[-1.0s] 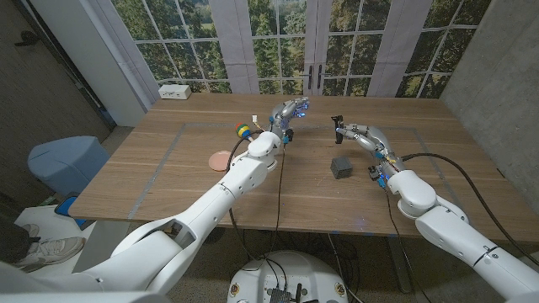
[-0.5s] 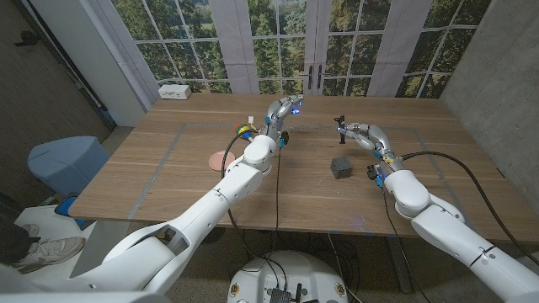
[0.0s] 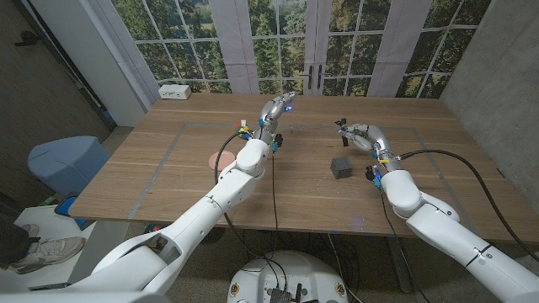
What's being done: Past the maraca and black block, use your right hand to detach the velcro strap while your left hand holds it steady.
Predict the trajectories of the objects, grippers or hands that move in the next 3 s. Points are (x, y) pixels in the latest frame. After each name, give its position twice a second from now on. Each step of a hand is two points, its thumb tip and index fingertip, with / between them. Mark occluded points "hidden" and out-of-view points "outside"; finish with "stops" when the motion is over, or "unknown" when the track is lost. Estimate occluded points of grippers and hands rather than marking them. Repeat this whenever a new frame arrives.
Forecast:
black velcro strap: (344, 133) (343, 139) (342, 145) (342, 150) stops
left hand: (291, 108)/(294, 93) (287, 107)/(288, 91) (284, 106)/(282, 89) (281, 105)/(277, 88) (280, 105)/(275, 88) (277, 106)/(271, 89) (275, 108)/(269, 90)
right hand: (339, 132)/(343, 128) (338, 134)/(342, 129) (336, 135)/(342, 130) (336, 137)/(341, 130) (341, 138)/(339, 125) (342, 132)/(344, 118) (345, 126)/(350, 113)

